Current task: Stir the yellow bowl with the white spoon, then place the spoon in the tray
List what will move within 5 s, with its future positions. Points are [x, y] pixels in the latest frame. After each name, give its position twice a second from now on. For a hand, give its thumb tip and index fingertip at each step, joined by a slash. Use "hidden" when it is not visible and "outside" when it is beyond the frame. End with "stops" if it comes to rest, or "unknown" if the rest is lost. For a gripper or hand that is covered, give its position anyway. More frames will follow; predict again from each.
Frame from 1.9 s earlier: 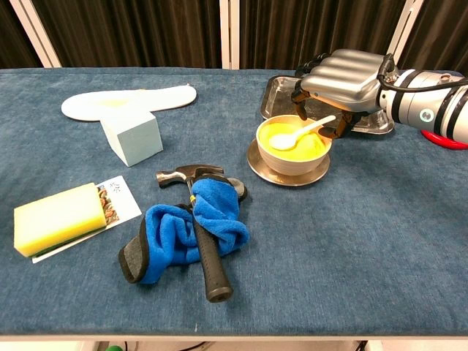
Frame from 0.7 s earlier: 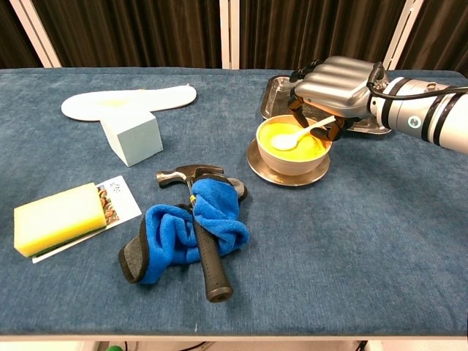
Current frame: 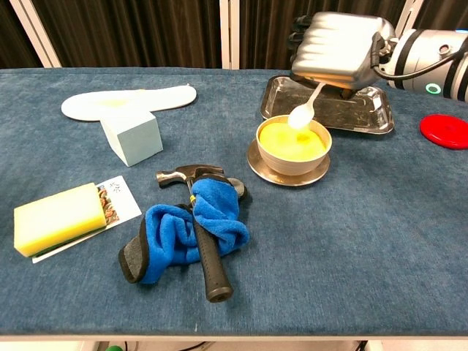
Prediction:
white plastic spoon: [309, 103] [305, 116] [300, 123] [300, 123] [308, 106] [305, 94] [295, 103] [292, 112] [290, 115] [303, 116] [314, 102]
five-fingered robot hand: [327, 85]/[317, 79] [313, 97]/[304, 91] [310, 105]/[301, 99] [314, 108]/[305, 101] [326, 93]/[315, 85] [319, 77]/[309, 71] [302, 85]/[291, 79] [296, 99]/[286, 94] [298, 100]/[288, 94] [316, 104]/[306, 96] [331, 93]/[321, 87]

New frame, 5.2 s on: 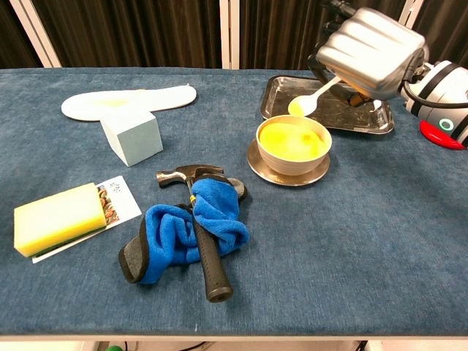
white plastic spoon: [318, 94] [296, 101] [285, 89] [297, 80] [294, 85] [293, 88] [312, 78] [326, 83] [318, 105] [312, 113] [312, 113]
five-fingered robot hand: [336, 88]/[326, 81] [307, 87]/[297, 81] [292, 80]/[282, 74] [302, 76]/[292, 71] [300, 80]/[290, 74] [301, 75]/[291, 69] [326, 66]/[316, 59] [344, 78]/[335, 70] [343, 97]/[332, 83] [348, 89]/[331, 60] outside

